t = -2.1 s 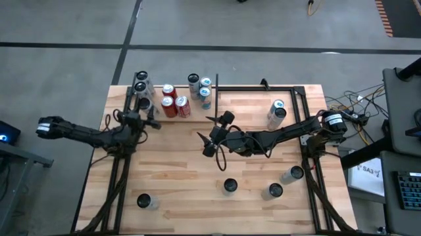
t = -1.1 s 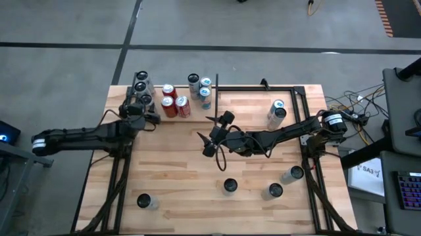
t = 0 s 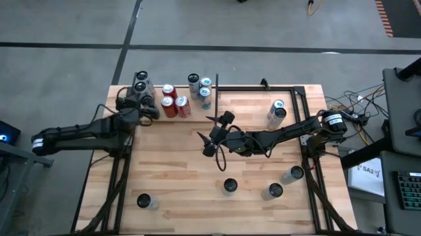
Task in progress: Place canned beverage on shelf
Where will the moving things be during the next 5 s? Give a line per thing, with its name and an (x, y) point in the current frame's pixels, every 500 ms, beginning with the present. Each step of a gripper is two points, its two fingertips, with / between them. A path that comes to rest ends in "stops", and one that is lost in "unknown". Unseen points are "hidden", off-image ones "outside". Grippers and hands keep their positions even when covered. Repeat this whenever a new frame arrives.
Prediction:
silver can with black top: (151, 108) (151, 108) (152, 108) (152, 108) (152, 108) (152, 108) (152, 107) (152, 106) (154, 104) (155, 101) (155, 99)
robot's left gripper: (141, 93)/(154, 97) (147, 101)/(156, 109) (143, 113)/(143, 113) (144, 111)/(144, 111) (147, 109)/(147, 109) (151, 103)/(151, 103) (148, 93)/(148, 93) (146, 96)/(146, 96) (148, 100)/(148, 100) (152, 97)/(152, 97) (153, 94)/(153, 94)

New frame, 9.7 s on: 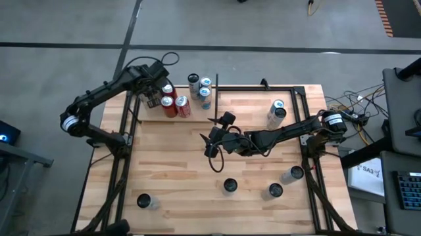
robot's left gripper: (151, 88)/(151, 88) (152, 87)/(152, 87) (149, 88)/(149, 88) (155, 81)/(155, 81) (155, 83)/(155, 83) (156, 84)/(156, 84) (158, 93)/(158, 93) (154, 86)/(154, 86) (164, 93)/(164, 93) (172, 114)/(172, 114) (179, 131)/(179, 131)
robot's right gripper: (200, 133)/(208, 119) (201, 133)/(208, 119) (201, 133)/(208, 119) (201, 132)/(208, 118) (201, 131)/(208, 117) (201, 131)/(208, 117) (201, 129)/(208, 116) (201, 128)/(208, 115) (199, 130)/(207, 116) (199, 134)/(206, 120) (216, 129)/(224, 116)

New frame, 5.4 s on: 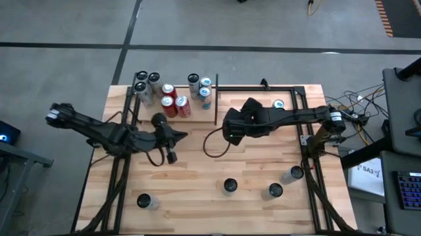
silver can with black top: hidden hidden hidden hidden (276, 119) (276, 119) (276, 119) (274, 120) (247, 123) (217, 128) (204, 130)
robot's left gripper: (187, 133)/(187, 133) (194, 139)/(194, 139) (192, 137)/(192, 137) (192, 136)/(192, 136) (192, 136)/(192, 136) (192, 136)/(192, 136) (192, 136)/(192, 136) (193, 135)/(193, 135) (194, 132)/(195, 136) (199, 127)/(206, 140) (199, 123)/(208, 135)
robot's right gripper: (232, 124)/(240, 111) (248, 125)/(256, 113) (258, 130)/(267, 119) (271, 128)/(283, 120) (273, 117)/(286, 110) (274, 116)/(286, 109) (270, 119)/(281, 112) (269, 120)/(278, 115) (245, 121)/(253, 115) (218, 131)/(224, 121) (204, 135)/(208, 124)

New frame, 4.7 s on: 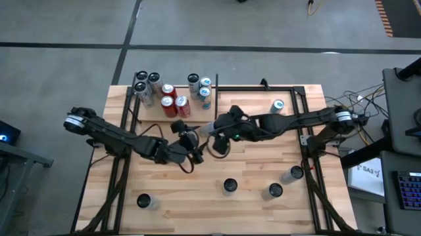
silver can with black top: (208, 129) (201, 130) (200, 130) (198, 128) (180, 123) (165, 119) (154, 116) (149, 114) (148, 111) stops
robot's left gripper: (201, 126)/(208, 139) (199, 122)/(208, 134) (200, 123)/(207, 132) (198, 121)/(205, 130) (181, 118)/(189, 126) (164, 115)/(172, 122) (152, 112)/(161, 118) (143, 111)/(153, 114) (147, 110)/(155, 112) (146, 108)/(155, 111) (145, 106)/(155, 108)
robot's right gripper: (210, 132)/(215, 122) (202, 135)/(207, 124) (201, 135)/(207, 124) (201, 136)/(208, 121) (206, 127)/(213, 112) stops

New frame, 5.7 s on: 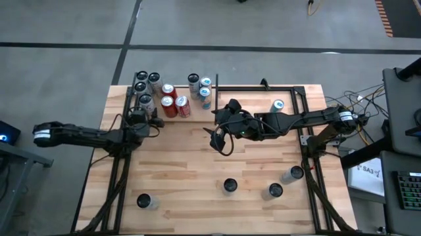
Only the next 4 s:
robot's left gripper: (146, 106)/(156, 108) (145, 107)/(156, 108) (145, 107)/(156, 108) (145, 107)/(156, 108) (145, 107)/(157, 108) (146, 105)/(159, 107) (147, 100)/(161, 103) (147, 97)/(161, 100) (145, 93)/(159, 99)

